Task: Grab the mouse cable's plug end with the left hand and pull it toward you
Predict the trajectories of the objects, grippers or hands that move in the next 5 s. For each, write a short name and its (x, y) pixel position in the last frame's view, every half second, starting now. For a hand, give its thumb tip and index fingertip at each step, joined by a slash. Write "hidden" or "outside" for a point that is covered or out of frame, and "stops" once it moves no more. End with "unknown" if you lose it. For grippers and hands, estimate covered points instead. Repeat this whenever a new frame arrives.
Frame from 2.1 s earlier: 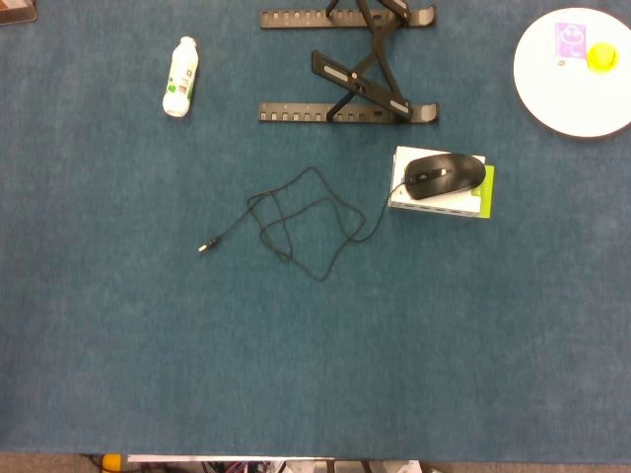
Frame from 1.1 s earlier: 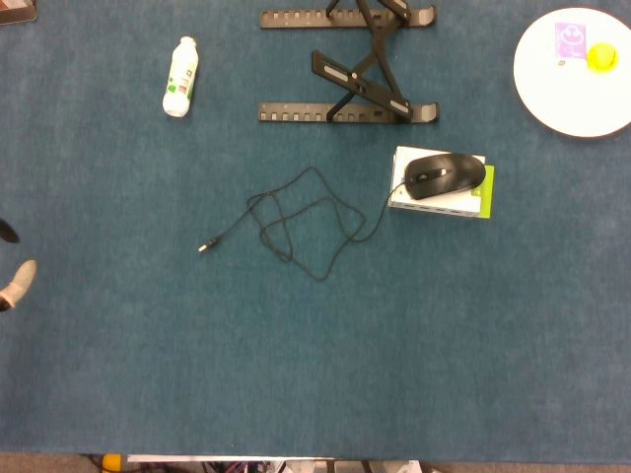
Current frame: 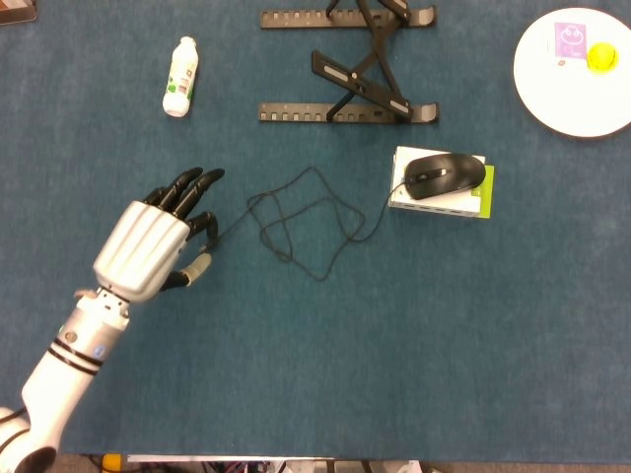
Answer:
left robot hand: (208, 256)/(212, 245) (212, 245)/(217, 227) (211, 239)/(215, 221) (210, 238)/(213, 218) (211, 245)/(213, 227) (214, 246)/(214, 228) (219, 250)/(223, 231) (215, 250)/(219, 231) (199, 244)/(202, 226) (172, 232)/(175, 212) (191, 238)/(194, 219)

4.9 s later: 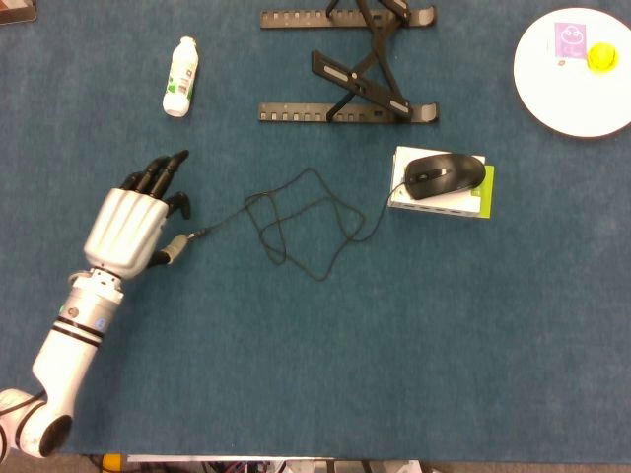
left robot hand: (184, 236)/(187, 218) (202, 240)/(205, 220) (199, 238)/(202, 219) (195, 231)/(198, 212) (190, 215)/(192, 196) (190, 221)/(192, 201) (193, 232)/(195, 213) (197, 225)/(202, 207) (201, 221)/(204, 203) (198, 223)/(200, 204) (198, 225)/(199, 208)

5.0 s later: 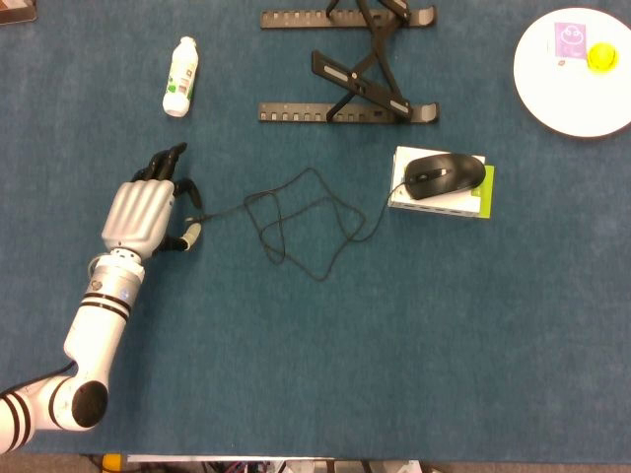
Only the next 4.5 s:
black mouse cable with USB plug: (296, 217) (296, 217) (296, 217) (296, 217) (296, 217) (298, 217) (304, 222) (312, 238) (311, 270) (310, 287)
left robot hand: (198, 225)/(199, 208) (195, 222)/(196, 210) (196, 224)/(196, 214) (199, 224)/(198, 217) (197, 223)/(195, 217) (201, 224)/(199, 217) (228, 243)/(226, 237) (242, 290)/(238, 284) (227, 373)/(220, 365) (224, 417)/(216, 409)

